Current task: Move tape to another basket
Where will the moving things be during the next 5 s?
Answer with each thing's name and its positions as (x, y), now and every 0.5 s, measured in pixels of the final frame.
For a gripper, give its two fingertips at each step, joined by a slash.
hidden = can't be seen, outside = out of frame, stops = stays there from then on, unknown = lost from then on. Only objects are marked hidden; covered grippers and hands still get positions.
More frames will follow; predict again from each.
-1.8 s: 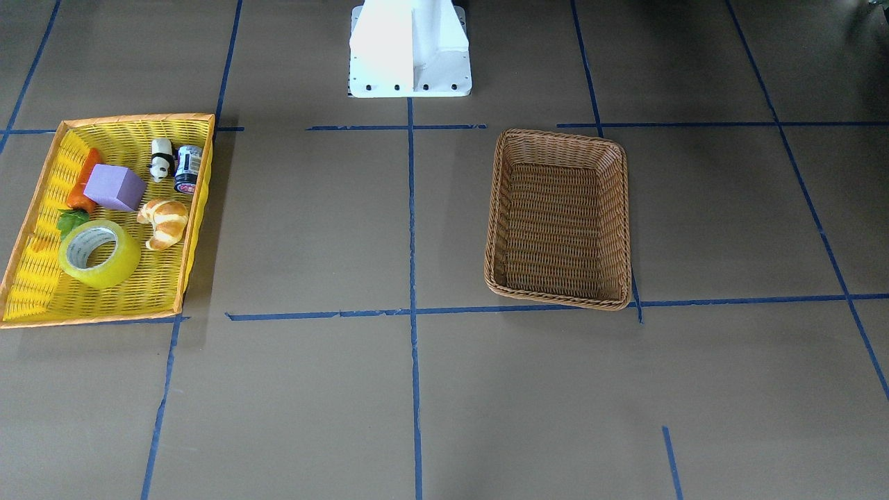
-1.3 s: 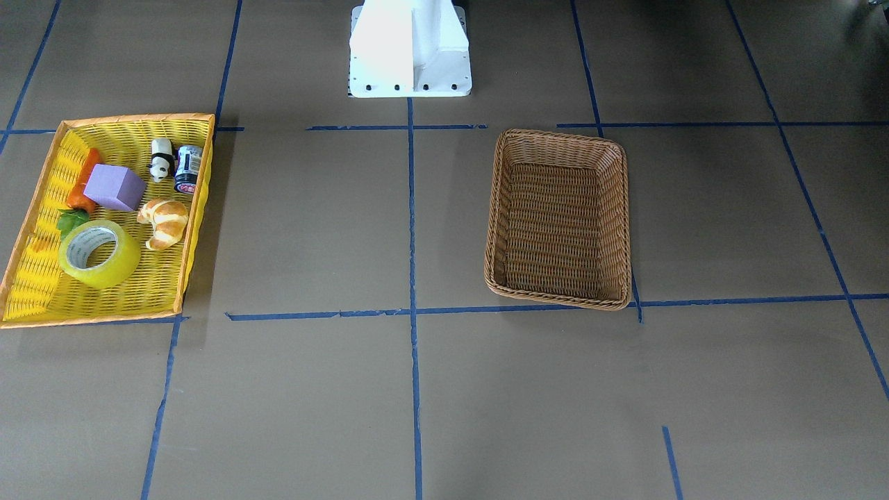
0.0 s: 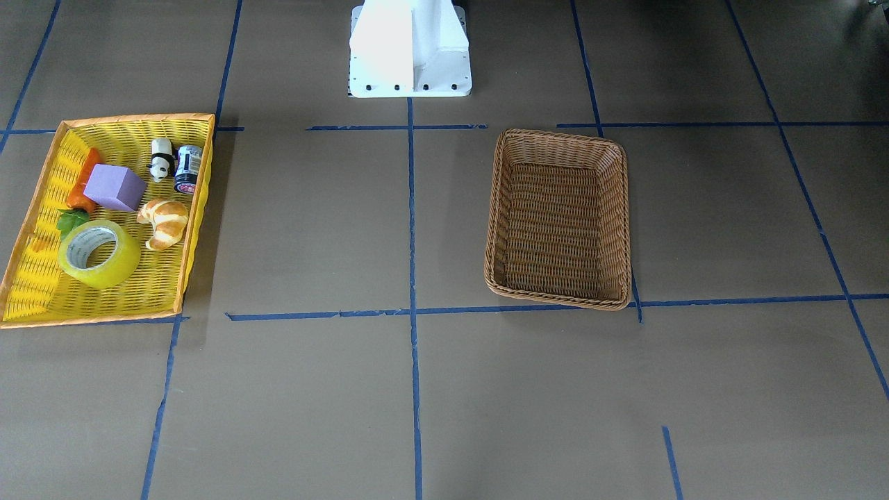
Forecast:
yellow tape roll: (100, 253) (100, 253) (100, 253) (100, 253) (100, 253) (100, 253) (100, 253) (100, 252) (101, 251) (98, 241) (124, 223)
robot's right gripper: outside outside (10, 223)/outside (55, 234)/outside (88, 253)/(34, 257) (95, 255)/(43, 260) (98, 255)/(46, 259) (97, 258)/(53, 261) (85, 258)/(75, 259) (72, 246)/(62, 248) (95, 232)/(86, 234)

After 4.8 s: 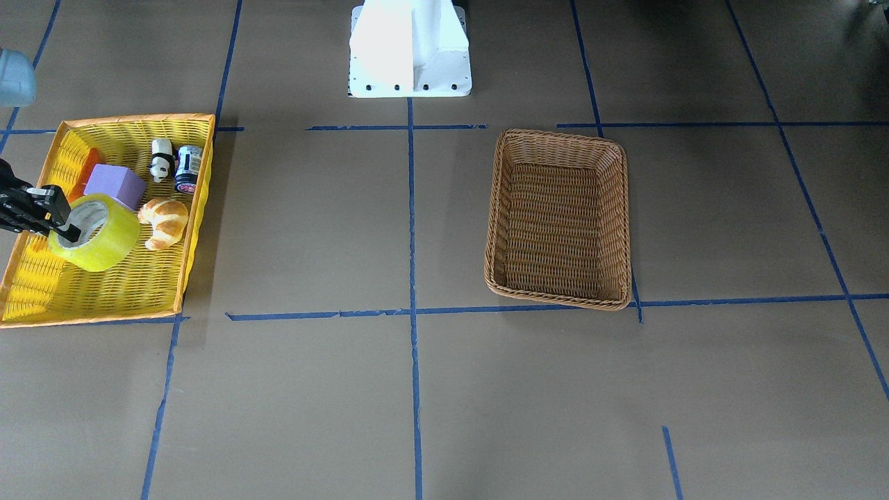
yellow tape roll: (94, 232) (165, 210) (235, 189) (296, 151) (355, 107) (413, 63) (435, 36) (450, 16) stops
robot's left gripper: outside outside/(878, 196) (839, 225)/(799, 220) (731, 215)/(705, 211) (653, 177)/(641, 167) (581, 108)/(581, 91) (526, 49)/(523, 27) (490, 20)/outside (457, 0)/outside outside outside
robot's right gripper: (78, 238)/(68, 240) (131, 219)/(122, 221) (212, 195)/(205, 197) (308, 161)/(303, 164) (361, 115)/(358, 120) (406, 74)/(402, 80) (433, 33)/(429, 40) (439, 25)/(435, 32) stops

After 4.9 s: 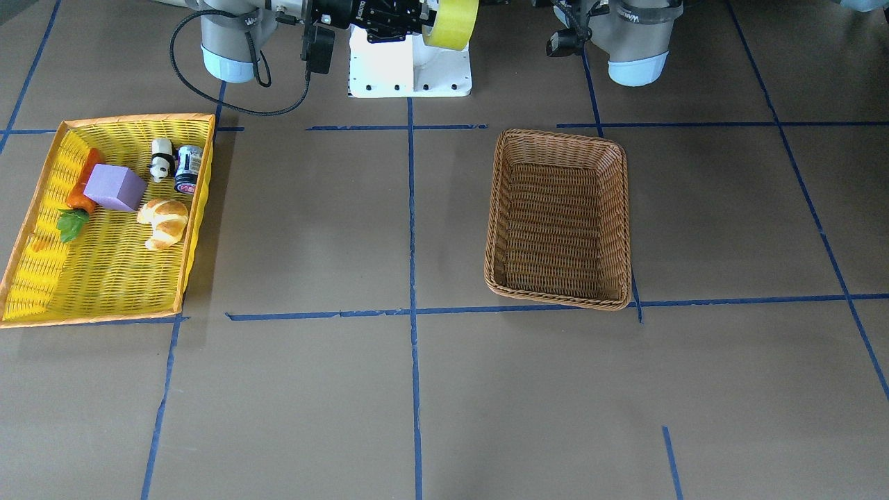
yellow tape roll: (450, 10) (454, 7) (459, 5) (477, 33) (500, 71) (523, 109) (541, 138) (556, 162) (569, 184) (566, 190) (562, 197)
robot's left gripper: outside outside outside outside (482, 49)/(481, 46) (495, 110)/(490, 109) (522, 158)/(514, 159) (528, 179)/(520, 180) (541, 186)/(532, 186) (549, 188)/(532, 189) (583, 182)/(537, 184)
robot's right gripper: (440, 20)/(436, 27) (440, 13)/(433, 28) (436, 1)/(420, 36) (434, 3)/(418, 38) (398, 50)/(380, 83) (326, 144)/(292, 166) (249, 202)/(203, 217) (126, 224)/(70, 241) (21, 224)/outside outside outside

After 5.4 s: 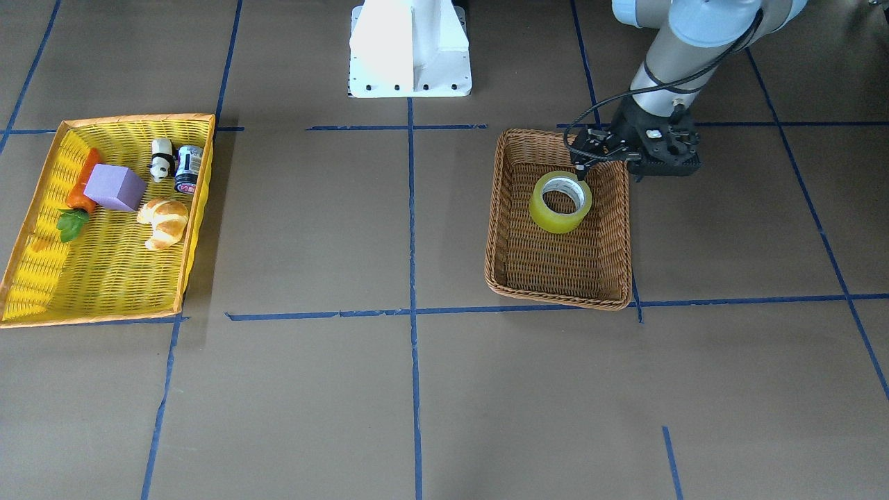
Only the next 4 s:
robot's left gripper: (630, 174)/(579, 173) (765, 163)/(711, 158) outside/(842, 153) outside outside stops

